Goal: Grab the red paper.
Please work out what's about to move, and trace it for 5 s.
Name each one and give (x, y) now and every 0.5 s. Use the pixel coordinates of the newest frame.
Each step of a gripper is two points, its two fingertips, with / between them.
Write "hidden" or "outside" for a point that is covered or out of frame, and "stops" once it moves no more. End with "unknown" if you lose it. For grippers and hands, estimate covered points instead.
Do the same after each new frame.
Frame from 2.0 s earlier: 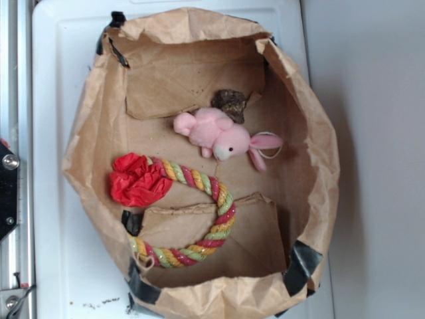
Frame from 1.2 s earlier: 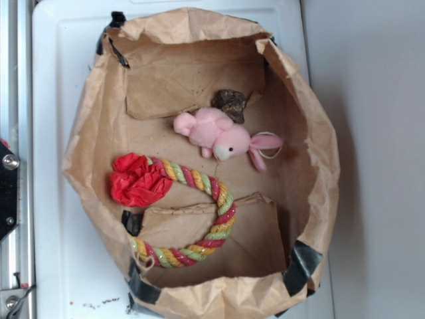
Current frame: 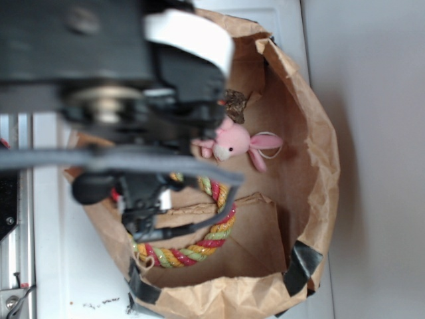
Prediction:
black robot gripper: (151, 93)/(151, 183) (171, 111)/(169, 191) (176, 117)/(174, 195) (176, 120)/(172, 196) (173, 120)/(170, 196) (171, 140)/(167, 219) (170, 138)/(166, 217) (179, 136)/(173, 215) (191, 135)/(184, 212) (172, 132)/(168, 210) (158, 131)/(154, 212)

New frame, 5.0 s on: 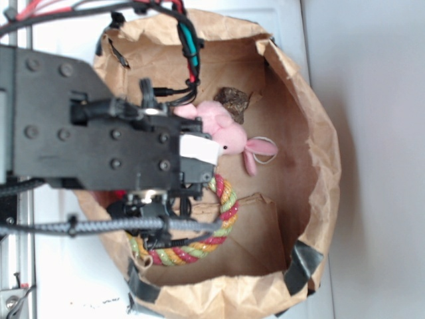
crumpled red paper: (138, 180) hidden hidden hidden hidden hidden hidden hidden hidden (186, 161) (189, 157)
black robot gripper: (158, 131)/(154, 212) (139, 137)/(135, 218) (140, 145)/(136, 224) (151, 144)/(146, 222) (163, 143)/(156, 221) (149, 148)/(139, 221) (145, 150)/(135, 220) (149, 170)/(143, 202) (154, 170)/(148, 202) (184, 151)/(180, 183) (196, 139)/(194, 174)

